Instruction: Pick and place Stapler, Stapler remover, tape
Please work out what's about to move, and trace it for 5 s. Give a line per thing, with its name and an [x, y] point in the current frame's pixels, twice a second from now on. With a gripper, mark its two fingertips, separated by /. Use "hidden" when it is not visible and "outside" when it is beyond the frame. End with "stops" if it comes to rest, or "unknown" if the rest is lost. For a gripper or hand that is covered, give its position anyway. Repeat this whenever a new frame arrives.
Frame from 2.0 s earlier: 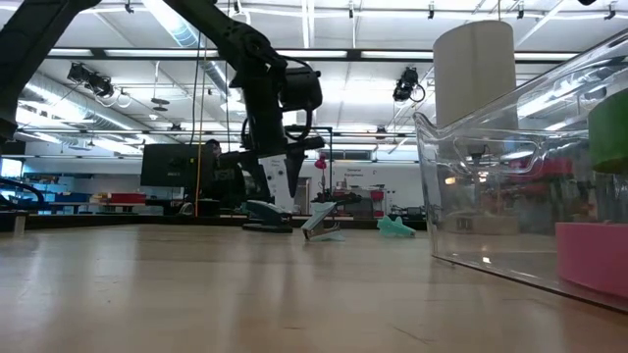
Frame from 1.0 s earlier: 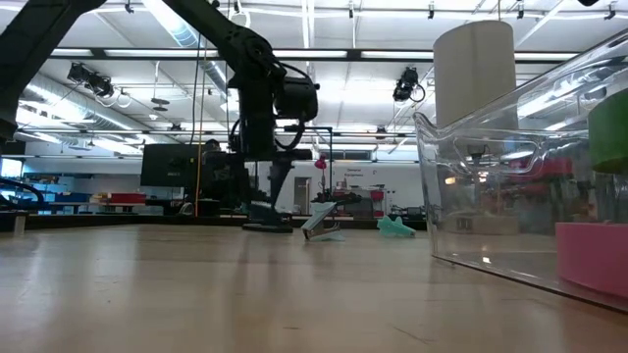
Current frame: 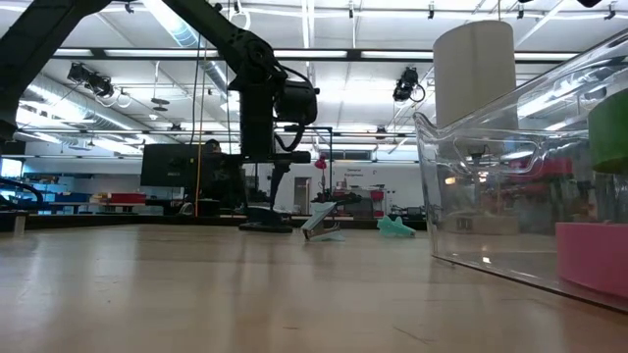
dark teal stapler: [266, 220] [254, 219] [254, 217] [251, 217] [250, 217] [252, 217] [255, 217] [270, 195] [285, 174] hidden hidden
robot's left gripper: [241, 216]/[264, 216] [234, 207]/[259, 208] [238, 199]/[263, 199] [243, 204]/[266, 204] [250, 217]/[273, 216] [241, 234]/[264, 235] [243, 234]/[261, 236] [246, 231]/[262, 233] [284, 185]/[297, 184] [357, 69]/[367, 54] outside
robot's right gripper: outside outside outside outside outside outside outside outside/[525, 0] outside/[524, 5] [482, 1]/[482, 16] outside

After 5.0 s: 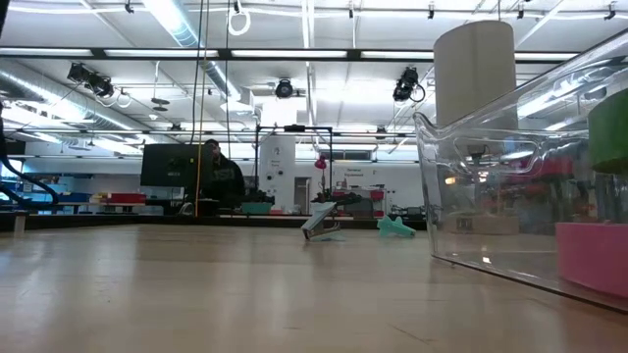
robot's left gripper: outside [332, 2]/outside outside outside outside outside outside outside outside stops

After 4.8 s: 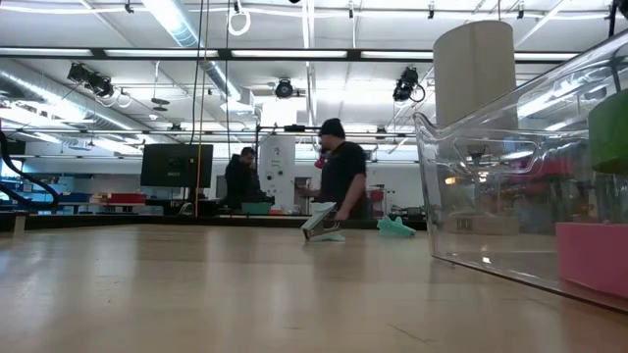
robot's left gripper: outside [301, 0]/outside outside [309, 1]/outside [310, 1]/outside [312, 4]/outside [312, 4]/outside [304, 26]/[310, 11] [265, 50]/[271, 49] [237, 23]/[238, 18] [232, 7]/outside
robot's right gripper: outside outside outside outside outside outside outside [556, 73]/[561, 76] [434, 126]/[444, 125] [394, 173]/[407, 175] [389, 210]/[407, 209]

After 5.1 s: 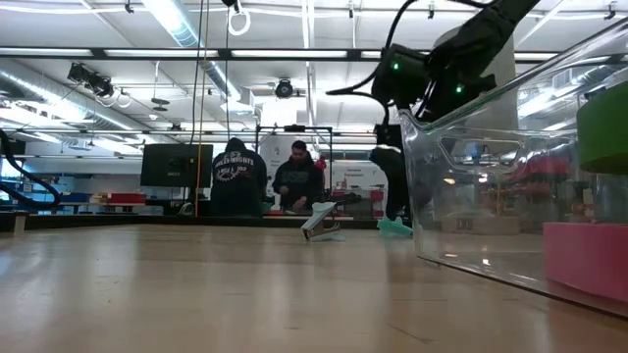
mint green staple remover: [395, 227] [390, 227] [388, 227] [391, 227] [391, 227] [392, 227] [394, 227] [395, 181] [394, 112] hidden hidden
robot's left gripper: [233, 6]/outside [234, 6]/outside [234, 5]/outside [235, 5]/outside [236, 4]/outside [237, 4]/outside [237, 4]/outside [250, 1]/outside [278, 21]/[289, 13] outside outside
robot's right gripper: [388, 216]/[406, 214] [387, 232]/[402, 230] [394, 231]/[395, 231] [398, 201]/[399, 201] [386, 202]/[402, 203] [378, 230]/[406, 228] [387, 239]/[395, 239] [388, 205]/[392, 206] [407, 37]/[408, 47] outside outside

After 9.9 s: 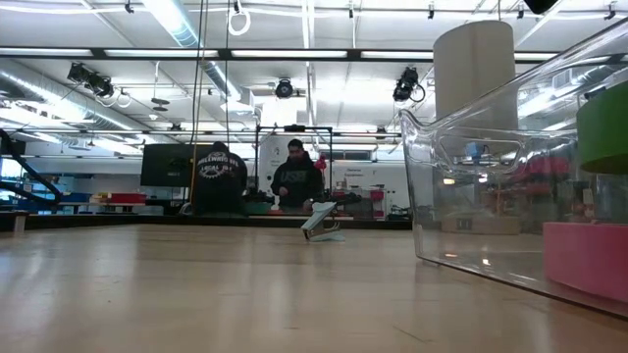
pale blue staple remover: [322, 223] [322, 223] [322, 223] [322, 223] [322, 223] [322, 223] [322, 223] [322, 223] [322, 223] [323, 224] [226, 125]
robot's left gripper: outside outside outside outside [166, 60]/[191, 63] [286, 135]/[314, 137] [293, 192]/[321, 199] [302, 200]/[334, 204] [308, 231]/[338, 240] [320, 237]/[334, 240] [228, 147]/[232, 151]

